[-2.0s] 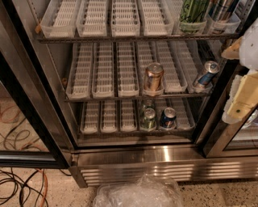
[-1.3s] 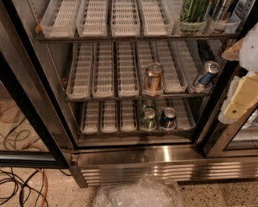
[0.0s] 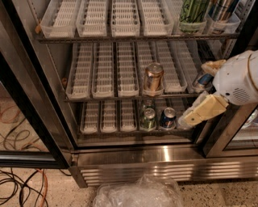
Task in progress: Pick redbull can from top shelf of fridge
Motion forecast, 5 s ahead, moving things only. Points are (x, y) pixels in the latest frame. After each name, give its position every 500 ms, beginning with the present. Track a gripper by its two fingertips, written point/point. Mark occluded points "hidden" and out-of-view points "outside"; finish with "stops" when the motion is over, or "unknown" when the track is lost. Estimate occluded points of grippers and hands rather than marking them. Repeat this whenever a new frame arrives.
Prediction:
robot gripper with yellow fingers: (181, 123)/(202, 67) (179, 123)/(202, 67) (171, 122)/(202, 70) (160, 120)/(199, 75) (153, 120)/(195, 79) (149, 119)/(194, 82) (146, 114)/(195, 85) (150, 104)/(206, 83) (164, 94)/(228, 83) (162, 92)/(226, 82) (158, 88)/(222, 78)

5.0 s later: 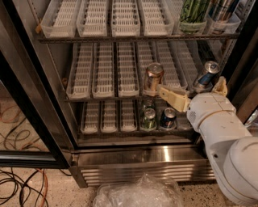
robot gripper with yellow fingers: (158, 88)/(222, 78) (159, 81)/(227, 73) (166, 75)/(237, 73) (166, 72)/(238, 71) (169, 67)/(244, 67) (171, 63)/(249, 64) (173, 62)/(253, 61) (176, 56)/(256, 55) (179, 51)/(256, 49) (187, 48)/(249, 46) (195, 45)/(240, 44)

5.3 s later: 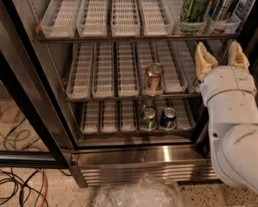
robot gripper with yellow fingers: (200, 44)/(235, 42) (199, 41)/(233, 39) (200, 32)/(235, 30) (201, 20)/(235, 18) (200, 14)/(234, 13) (212, 10)/(247, 11) (214, 9)/(249, 10) (209, 9)/(245, 10) (209, 6)/(242, 7) (210, 3)/(244, 4) (211, 2)/(245, 4)

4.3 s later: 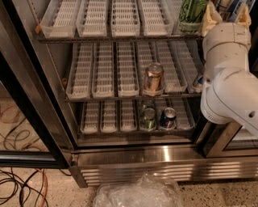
silver and blue Red Bull can: (223, 8) (224, 8) (224, 8) (224, 8) (224, 8) (225, 6) (227, 3) (228, 2) (228, 4) (228, 5) (230, 3)
robot gripper with yellow fingers: (210, 3)/(244, 4) (211, 2)/(244, 4) (211, 2)/(245, 4) (212, 2)/(242, 4) (212, 2)/(241, 4) (213, 2)/(242, 3) (215, 0)/(245, 0) (215, 0)/(245, 0) (216, 0)/(245, 2) stops

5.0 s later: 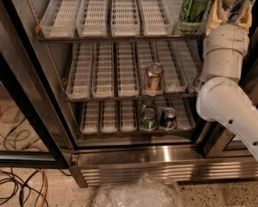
silver and blue Red Bull can: (230, 3) (233, 1) (237, 1) (238, 7) (235, 22) (241, 34) (241, 37) (238, 37) (234, 38) (227, 45) (220, 53)
robot gripper with yellow fingers: (218, 0)/(247, 1) (219, 0)/(249, 0) (221, 0)/(253, 0) (224, 4)/(254, 6) (220, 17)/(251, 23) (231, 26)/(256, 29) (229, 32)/(256, 33) (222, 35)/(252, 36) (218, 37)/(248, 38) (209, 47)/(242, 46) (201, 57)/(236, 55)

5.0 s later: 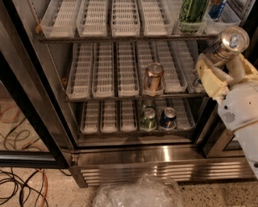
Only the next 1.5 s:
silver and blue Red Bull can: (220, 53) (198, 81) (183, 105) (174, 119)
robot gripper with yellow fingers: (201, 57)/(236, 55) (180, 87)/(214, 83) (166, 113)/(198, 105) (159, 129)/(189, 118)

